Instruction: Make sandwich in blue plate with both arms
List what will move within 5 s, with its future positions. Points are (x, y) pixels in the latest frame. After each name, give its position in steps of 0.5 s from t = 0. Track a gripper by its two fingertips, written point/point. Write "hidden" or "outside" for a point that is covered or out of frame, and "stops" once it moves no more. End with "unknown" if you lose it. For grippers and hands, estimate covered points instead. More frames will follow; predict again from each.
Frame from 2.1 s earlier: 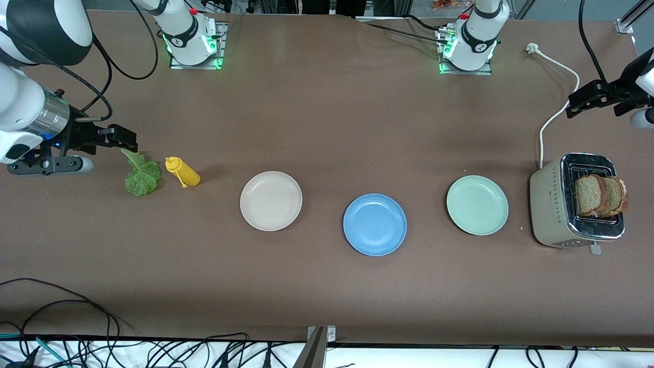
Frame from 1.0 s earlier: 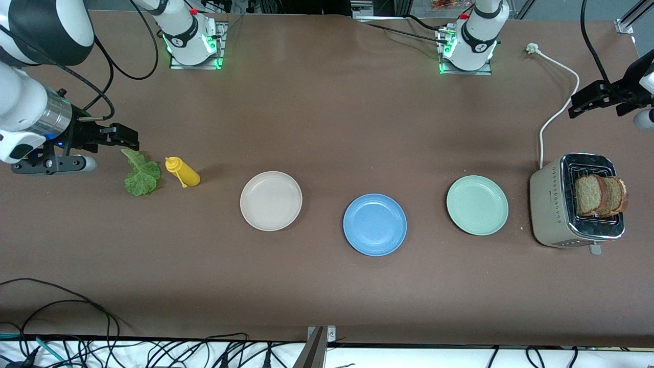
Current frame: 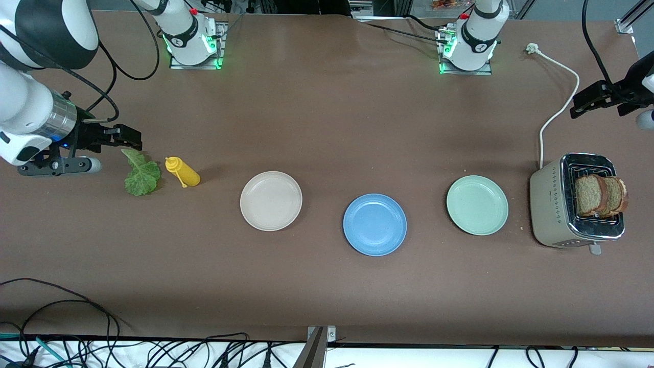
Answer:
robot's left gripper: (573, 114)/(617, 111) (574, 114)/(618, 111) (574, 114)/(619, 111) (577, 114)/(621, 111) (589, 136)/(630, 130) (590, 163)/(630, 156) (589, 170)/(628, 167) (593, 182)/(629, 182) (580, 193)/(614, 193) (579, 194)/(609, 195) (584, 194)/(602, 195)

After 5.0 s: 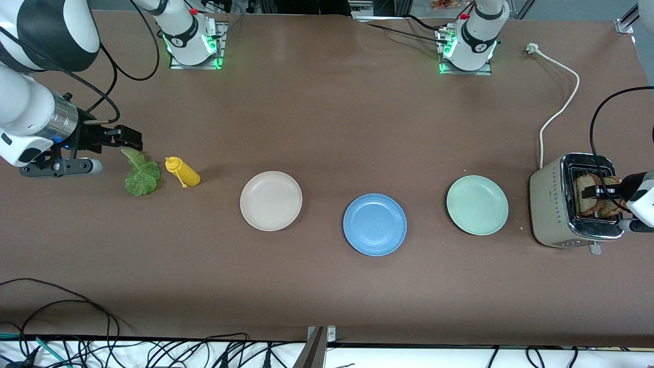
slice of brown bread: (587, 195) (590, 193) (593, 190) (597, 188) (603, 177) (610, 166) (588, 168) (530, 171) (446, 180) (391, 192) (371, 203)
robot's left gripper: (584, 194)/(602, 195) (591, 194)/(594, 195) (594, 195)/(598, 195) (615, 183)/(618, 183) (634, 157)/(638, 158) (635, 155)/(638, 155) (608, 160)/(611, 160) (550, 164)/(553, 165) (460, 176)/(463, 176) (399, 190)/(401, 191) (380, 200)/(382, 200)

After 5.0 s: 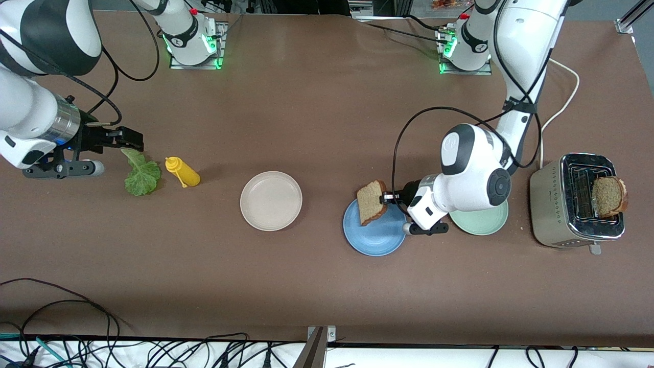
slice of brown bread: (372, 202) (367, 209) (368, 213) (371, 211) (374, 208) (377, 205) (375, 207) (375, 211) stops
robot's left gripper: (381, 199)/(383, 199) (377, 206)/(379, 206) (380, 210)/(382, 210) (390, 207)/(392, 207) (390, 205)/(392, 205) (387, 204)/(389, 204) (384, 206)/(386, 206) (387, 210)/(389, 210) (390, 213)/(399, 214) (409, 223)/(429, 223) (433, 215)/(456, 217)
robot's right gripper: (103, 150)/(140, 148) (103, 150)/(140, 148) (103, 150)/(140, 148) (101, 149)/(138, 148) (93, 160)/(128, 157) (88, 179)/(119, 169) (103, 183)/(130, 170) (119, 181)/(142, 167) stops

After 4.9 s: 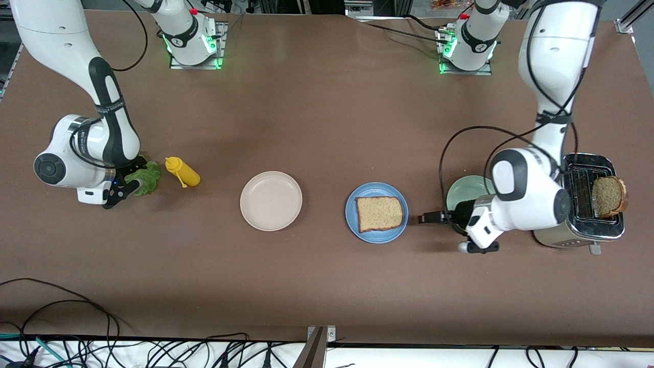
green lettuce leaf: (142, 175) (144, 175) (145, 174) (145, 173) (145, 172) (145, 170) (145, 176) (136, 174) (163, 166) (194, 158) (246, 164)
robot's left gripper: (419, 219)/(440, 220) (476, 194)/(502, 198) (520, 157)/(553, 163) (522, 117)/(563, 122) (548, 112)/(593, 114) (562, 114)/(603, 114) (560, 112)/(602, 113) (582, 111)/(626, 110) stops
robot's right gripper: (122, 182)/(143, 167) (124, 181)/(144, 166) (124, 182)/(144, 166) (130, 178)/(142, 169) (134, 174)/(135, 173) (133, 174)/(134, 173) (127, 174)/(128, 173) (119, 169)/(120, 168) (108, 158)/(109, 157) (151, 151)/(152, 150) (233, 146)/(234, 145)

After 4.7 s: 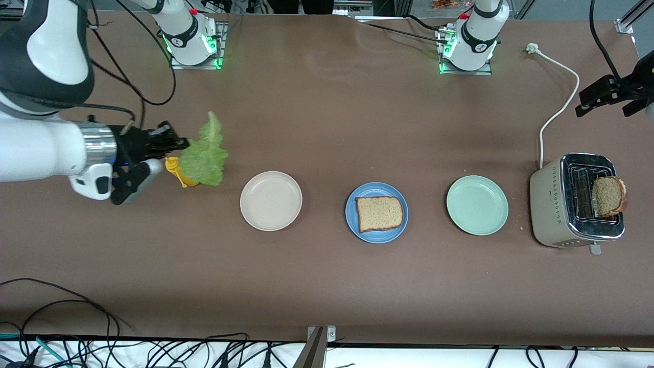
green lettuce leaf: (204, 155) (268, 168) (331, 182) (386, 194) (387, 211) (382, 220) (381, 221) (380, 222) stops
robot's left gripper: (579, 113)/(622, 112) (579, 113)/(623, 112) (579, 113)/(623, 113) (582, 113)/(626, 113) (585, 115)/(628, 114) (589, 116)/(632, 114) (595, 119)/(637, 115) stops
robot's right gripper: (182, 145)/(183, 144) (258, 151)/(259, 150) (332, 164)/(333, 164) (379, 178)/(380, 178) (383, 195)/(385, 195) (377, 206)/(378, 206) (376, 208)/(377, 208) (378, 206)/(379, 205) (375, 207)/(378, 207) (368, 207)/(385, 206) (376, 196)/(396, 196)

